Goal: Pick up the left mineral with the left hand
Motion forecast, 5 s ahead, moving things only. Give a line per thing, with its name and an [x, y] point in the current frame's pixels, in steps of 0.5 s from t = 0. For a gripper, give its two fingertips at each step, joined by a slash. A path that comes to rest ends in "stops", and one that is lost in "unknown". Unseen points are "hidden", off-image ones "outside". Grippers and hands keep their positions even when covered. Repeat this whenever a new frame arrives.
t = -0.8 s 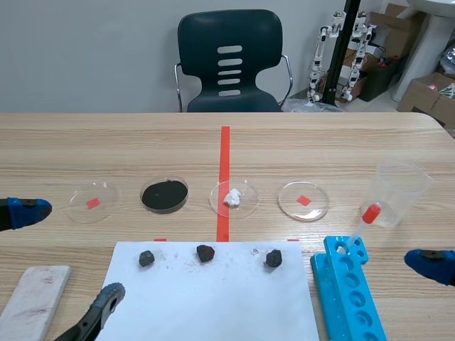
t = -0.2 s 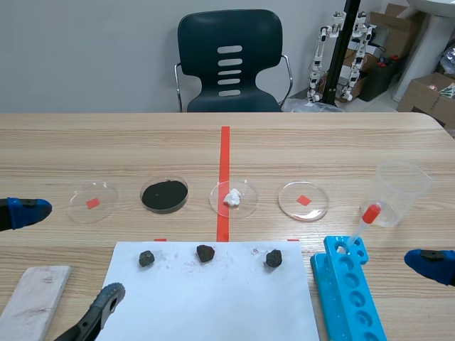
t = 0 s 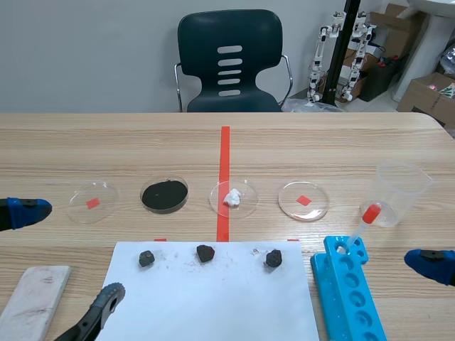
robot's left gripper: [45, 213]/[110, 281] [46, 213]/[110, 281] [124, 223]/[180, 257] [116, 243]/[175, 242] [117, 250]/[175, 241] [105, 256]/[163, 250] [105, 261]/[163, 255] [111, 262]/[169, 256] [116, 258]/[173, 253] [119, 256]/[176, 250] [136, 259]/[162, 257]

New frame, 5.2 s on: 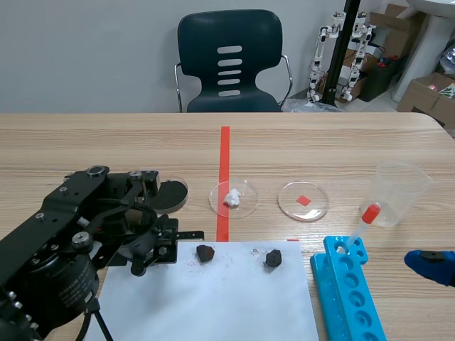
robot's left gripper: [146, 256]/[160, 255] [142, 253]/[149, 252] [118, 213]/[127, 212] [108, 179]/[118, 182] [118, 244]/[128, 252] [119, 239]/[129, 246] [115, 246]/[125, 253] stops

